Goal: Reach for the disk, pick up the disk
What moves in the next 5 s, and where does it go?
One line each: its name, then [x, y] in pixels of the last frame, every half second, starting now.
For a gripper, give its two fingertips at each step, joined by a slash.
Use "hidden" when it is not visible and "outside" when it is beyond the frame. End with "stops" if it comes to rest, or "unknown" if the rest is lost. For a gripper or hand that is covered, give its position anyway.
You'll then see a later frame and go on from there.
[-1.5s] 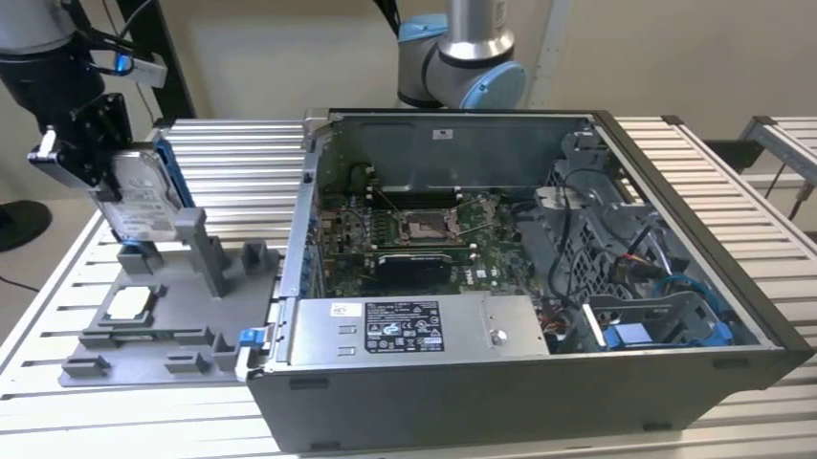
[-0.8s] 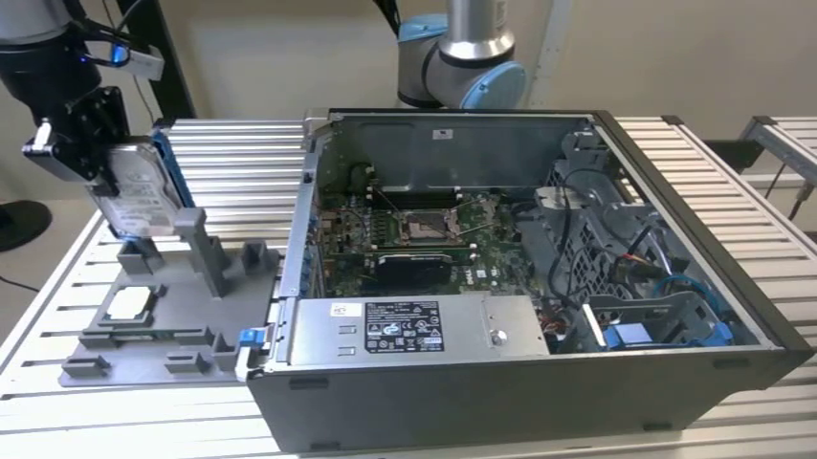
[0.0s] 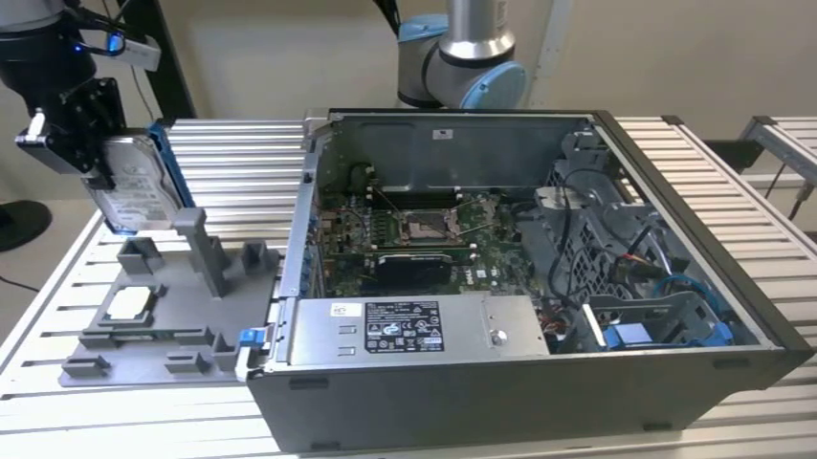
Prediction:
hard disk in blue caddy: [139, 181] [137, 178] [136, 174] [134, 171] [132, 167] [130, 163] [128, 159] [126, 156] [123, 152] [121, 148] [118, 142]
gripper: [113, 181]/[113, 181] [111, 177]/[111, 177] [108, 173]/[108, 173] [106, 169]/[106, 169] [104, 165]/[104, 165] [102, 161]/[102, 161] [99, 157]/[99, 157] [97, 154]/[97, 154] [95, 150]/[95, 150] [93, 146]/[93, 146] [90, 141]/[90, 141]

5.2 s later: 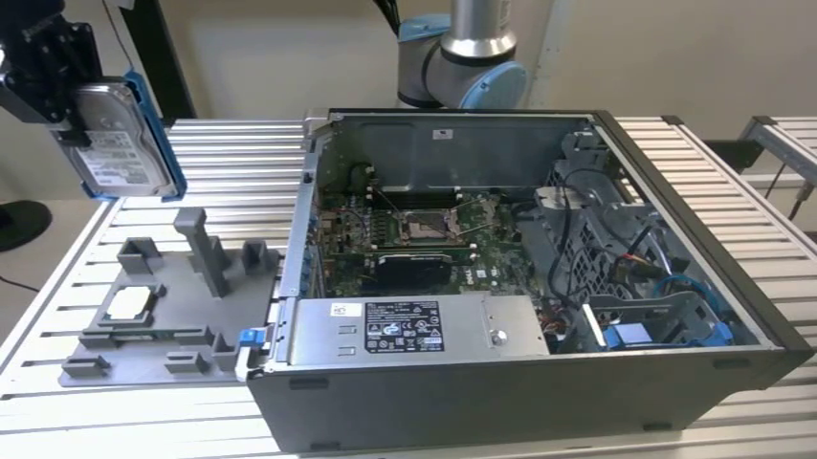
hard disk in blue caddy: [116, 140] [112, 132] [108, 124] [104, 116] [99, 108] [95, 100] [91, 92] [86, 83] [82, 74] [76, 66] [71, 57]
gripper: [89, 139]/[89, 139] [84, 131]/[84, 131] [80, 123]/[80, 123] [75, 114]/[75, 114] [69, 105]/[69, 105] [64, 96]/[64, 96] [59, 87]/[59, 87] [54, 78]/[54, 78] [49, 69]/[49, 69] [44, 61]/[44, 61] [39, 52]/[39, 52]

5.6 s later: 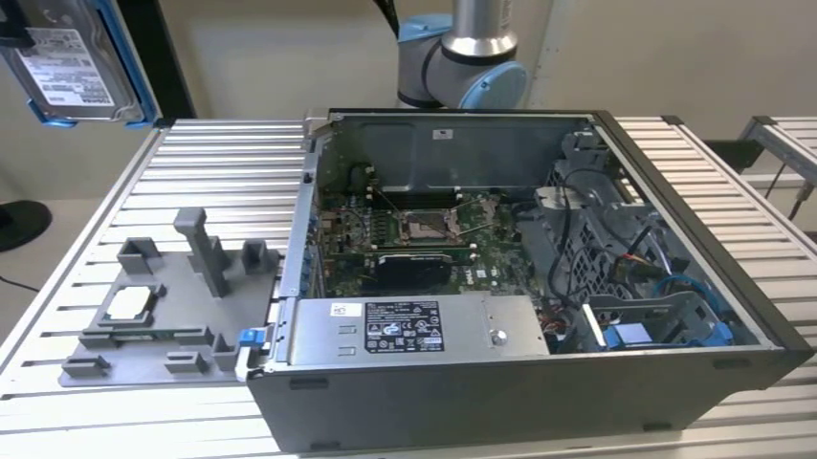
hard disk in blue caddy: [66, 47] [62, 40] [58, 32] [54, 24] [49, 18] [44, 12] [39, 6] [36, 1] [49, 2] [75, 4] [103, 7]
gripper: [34, 42]/[34, 42] [30, 35]/[30, 35] [25, 27]/[25, 27] [20, 19]/[20, 19] [16, 10]/[16, 10] [11, 1]/[11, 1] outside outside outside outside outside

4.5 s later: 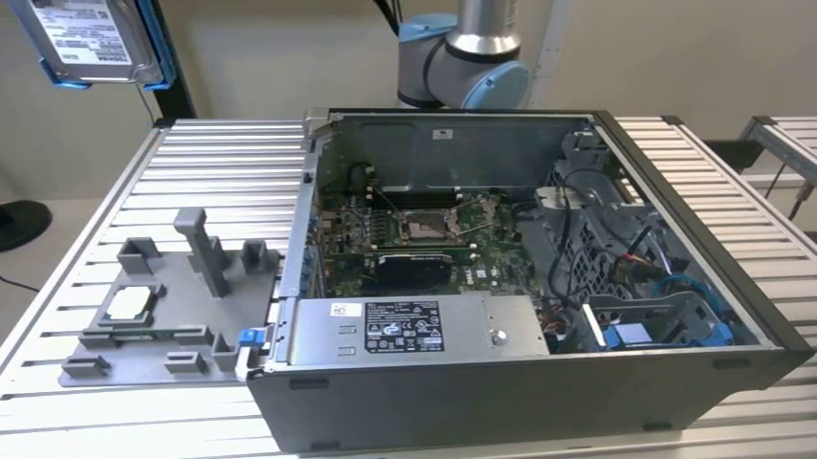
hard disk in blue caddy: [75, 4] [103, 7] [131, 10] [159, 12] [186, 14] [213, 17] [240, 19] [266, 21] [292, 22] [317, 24] [342, 25]
gripper: outside outside outside [137, 0]/[137, 0] [166, 3]/[166, 3] [194, 5]/[194, 5] [221, 7]/[221, 7] [249, 9]/[249, 9] [275, 11]/[275, 11] [301, 12]/[301, 12] [326, 14]/[326, 14]

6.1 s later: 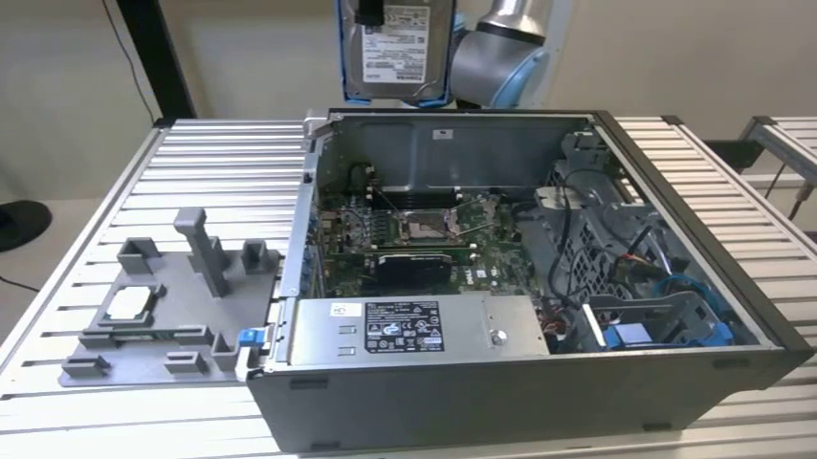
hard disk in blue caddy: [396, 27] [419, 28] [442, 29] [465, 30] [489, 31] [512, 32] [536, 33] [558, 33] [580, 34] [601, 34] [620, 35]
gripper: [381, 16]/[381, 16] [405, 17]/[405, 17] [429, 18]/[429, 18] [453, 19]/[453, 19] [476, 20]/[476, 20] [499, 21]/[499, 21] [521, 22]/[521, 22] [543, 23]/[543, 23] [565, 24]/[565, 24] [586, 24]/[586, 24] [607, 24]/[607, 24]

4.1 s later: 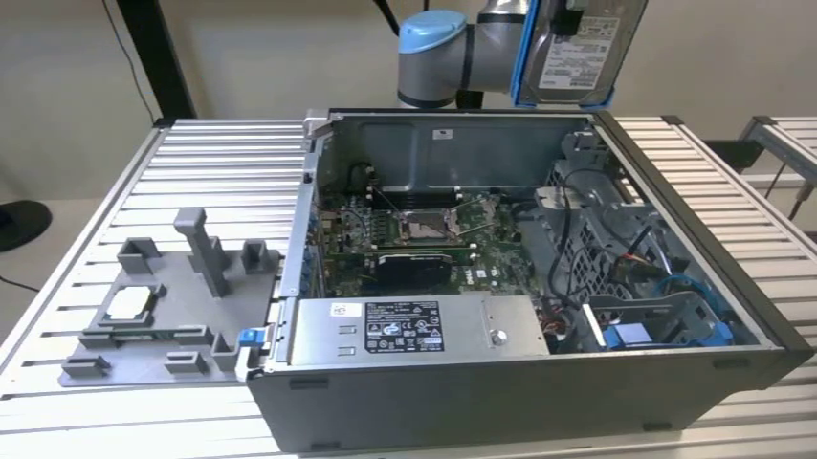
hard disk in blue caddy: [585, 34] [605, 34] [622, 35] [631, 35] [637, 36] [637, 36] [640, 38] [649, 47] [659, 57] [670, 68] [681, 77]
gripper: [569, 24]/[569, 24] [590, 24]/[590, 24] [611, 24]/[611, 24] [621, 24]/[621, 24] [621, 24]/[621, 24] [621, 24]/[621, 24] [623, 28]/[623, 28] [630, 36]/[630, 36] [640, 46]/[640, 46] [648, 56]/[648, 56] [657, 66]/[657, 66]

